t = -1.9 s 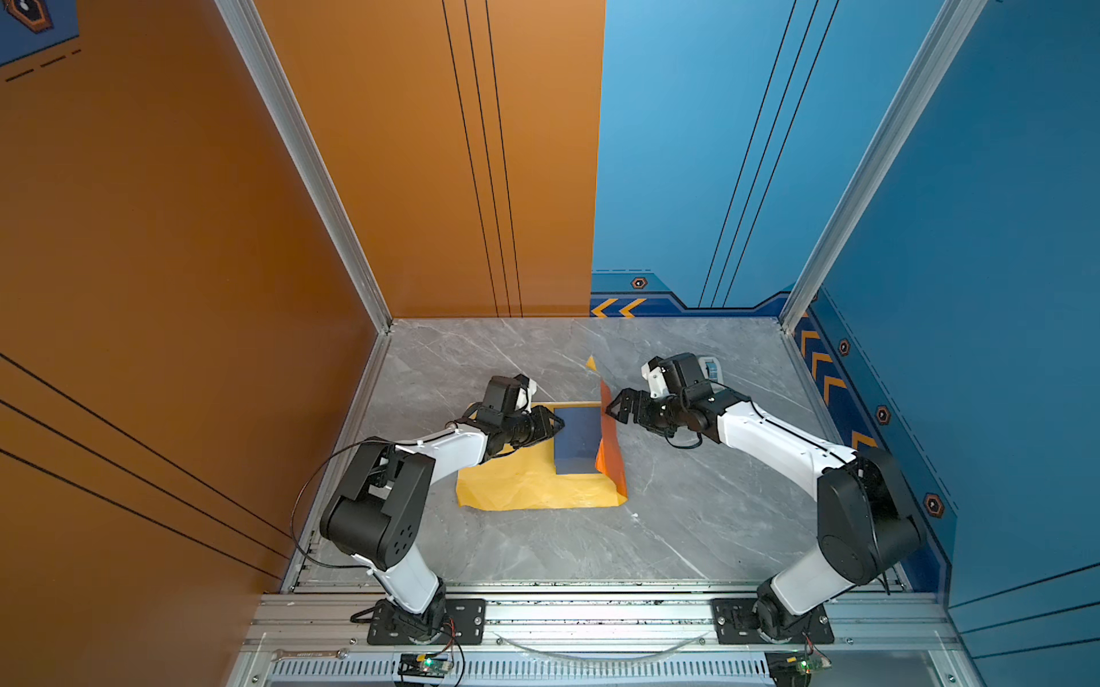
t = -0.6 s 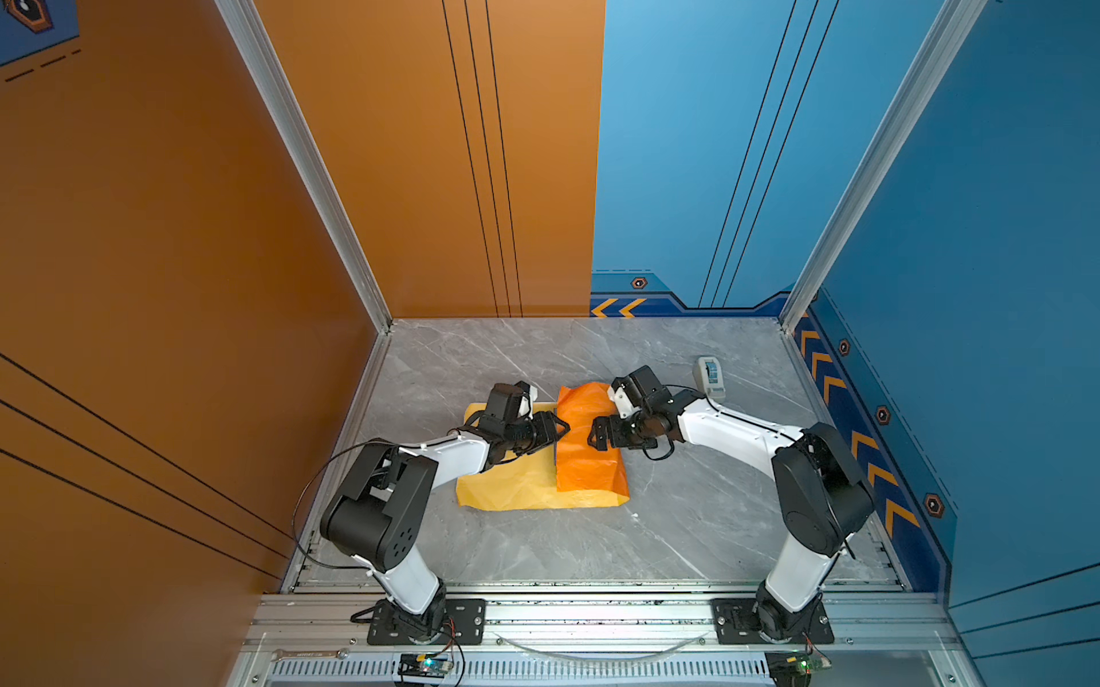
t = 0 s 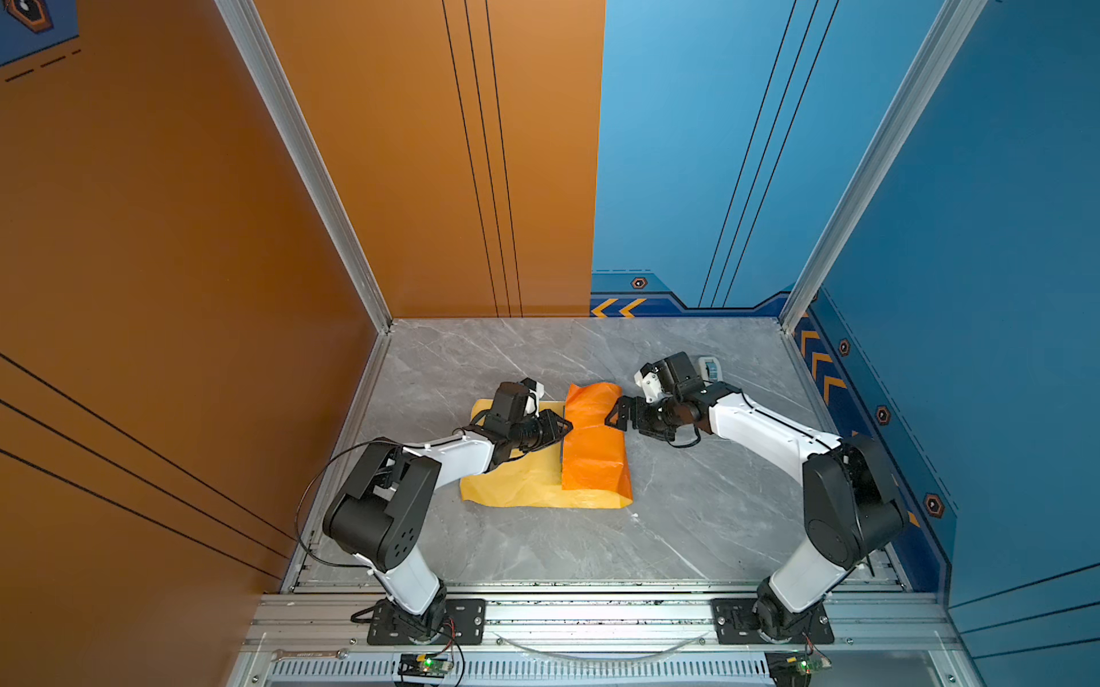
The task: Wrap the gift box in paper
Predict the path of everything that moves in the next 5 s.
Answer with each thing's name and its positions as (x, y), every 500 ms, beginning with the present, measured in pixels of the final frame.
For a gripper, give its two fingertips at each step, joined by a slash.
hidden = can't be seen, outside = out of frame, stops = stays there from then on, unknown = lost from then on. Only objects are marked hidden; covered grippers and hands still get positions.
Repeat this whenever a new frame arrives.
orange wrapping paper: (552, 452) (552, 452) (552, 452) (552, 452) (555, 451) (561, 449) (580, 445) (587, 446) stops
robot's left gripper: (565, 430)/(572, 427) (529, 434)/(548, 423) (447, 493)/(469, 469) (470, 489)/(486, 469) (477, 472)/(485, 462) (503, 449)/(503, 449) (562, 448)/(562, 448) (591, 460)/(592, 460) (591, 462)/(592, 462) (597, 457)/(597, 457) (597, 453)/(612, 457)

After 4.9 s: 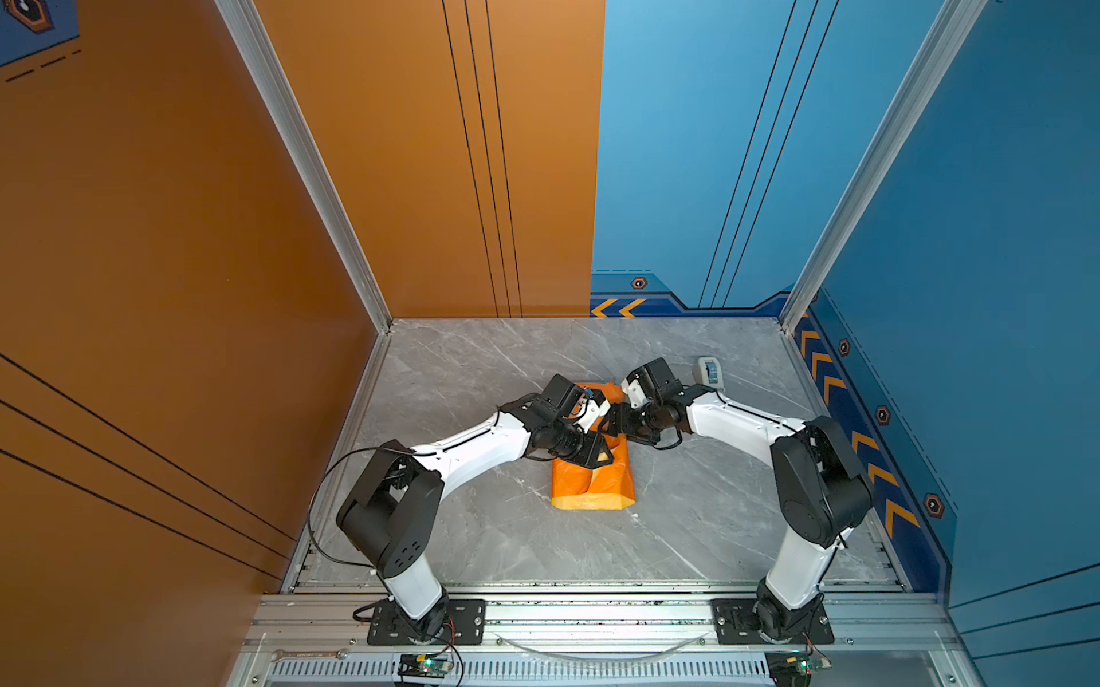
robot's left gripper: (601, 457)/(612, 461) (541, 416)/(561, 412) (555, 438)/(573, 434) (555, 437)/(574, 434) (561, 423)/(575, 421) (593, 429)/(599, 428) stops
robot's right gripper: (599, 429)/(624, 435) (600, 429)/(623, 435) (599, 429)/(623, 435) (597, 429)/(620, 436) (603, 431)/(620, 436) (603, 431)/(620, 436) (641, 400)/(662, 410) (731, 371)/(742, 382) (715, 379)/(725, 387) (712, 376)/(718, 382) (710, 374)/(716, 380)

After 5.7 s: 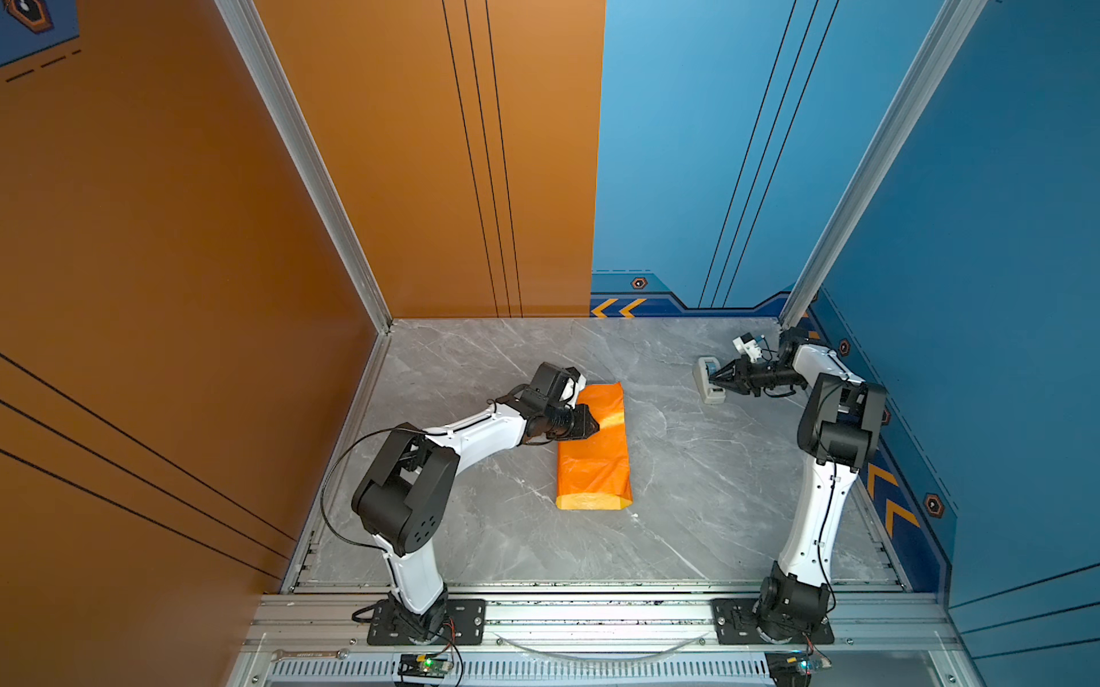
robot's right gripper: (710, 377)/(713, 381) (712, 378)/(713, 379) (714, 378)/(715, 378) (716, 379)/(716, 380) (722, 381)/(722, 381) (722, 397)/(722, 398) (716, 410)/(717, 410) (717, 411)/(717, 412) (717, 413)/(718, 414) (720, 421)/(720, 421) (723, 439)/(726, 442)

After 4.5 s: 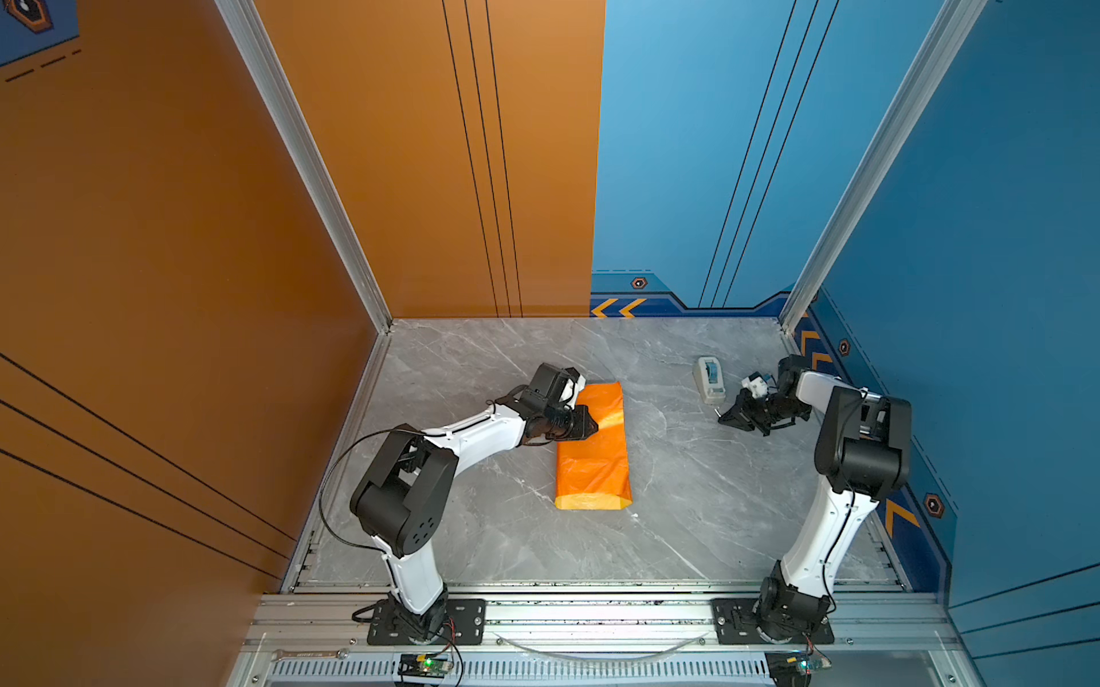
robot's right gripper: (720, 421)/(720, 421) (723, 439)/(726, 442) (713, 404)/(727, 414) (707, 401)/(720, 410) (706, 397)/(715, 406) (709, 397)/(713, 403) (710, 399)/(713, 402) (713, 402)/(713, 402) (713, 402)/(714, 402) (714, 408)/(714, 408) (714, 413)/(714, 413)

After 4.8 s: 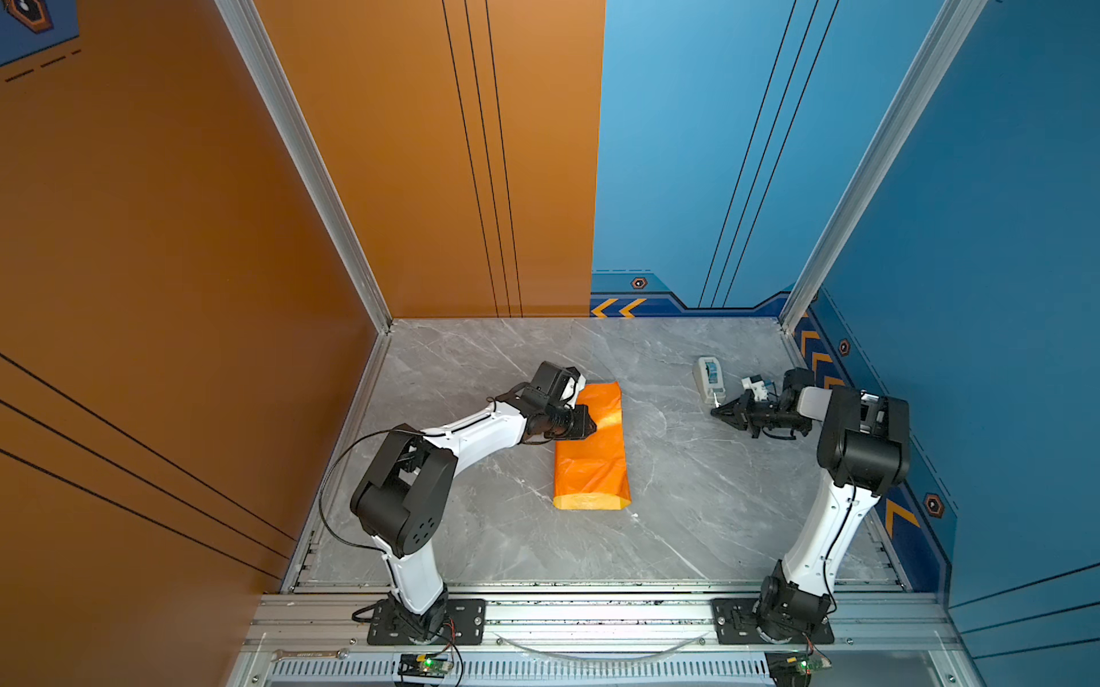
robot's left gripper: (589, 429)/(595, 428) (589, 428)/(595, 428) (589, 428)/(595, 428) (589, 428)/(595, 428) (589, 428)/(595, 428) (589, 428)/(595, 428) (589, 428)/(595, 428) (590, 428)/(595, 428) (593, 423)/(599, 423) (612, 421)/(615, 421) (613, 429)/(617, 429)
robot's right gripper: (713, 413)/(713, 413) (716, 417)/(716, 418) (676, 397)/(677, 398) (629, 434)/(629, 434) (617, 444)/(618, 444) stops

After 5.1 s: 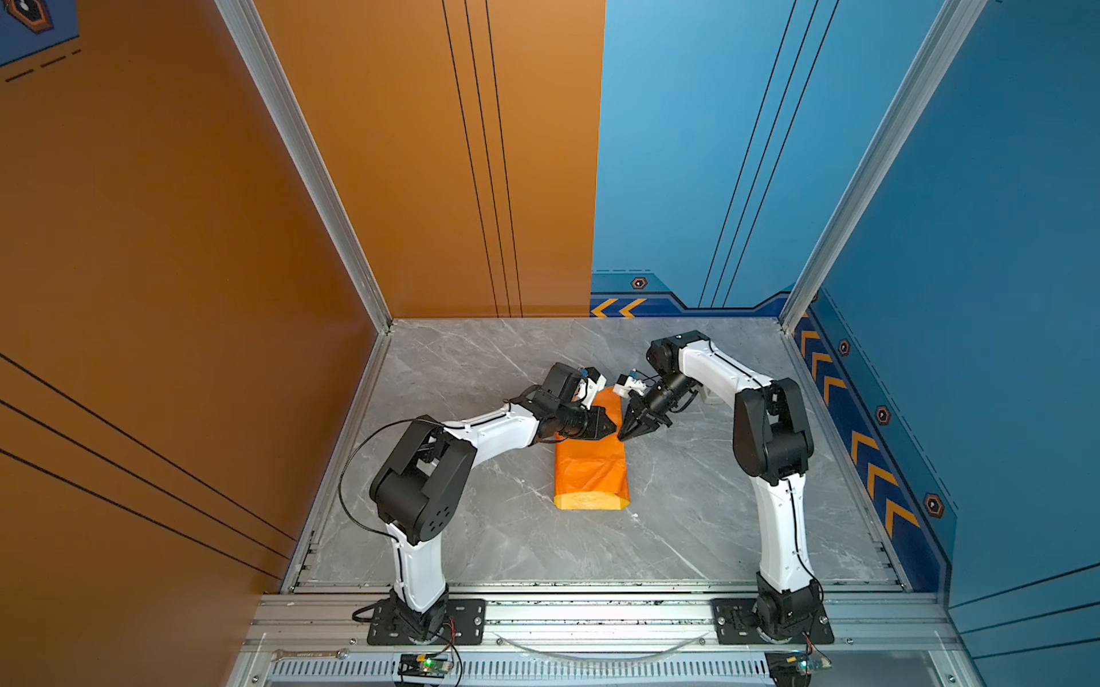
robot's right gripper: (620, 438)/(620, 438) (616, 436)/(621, 438) (617, 436)/(621, 438) (621, 437)/(622, 437) (621, 437)/(622, 437) (621, 433)/(627, 437) (626, 433)/(639, 438) (638, 419)/(646, 422) (622, 422)/(631, 425) (617, 432)/(627, 435) (611, 435)/(620, 441)

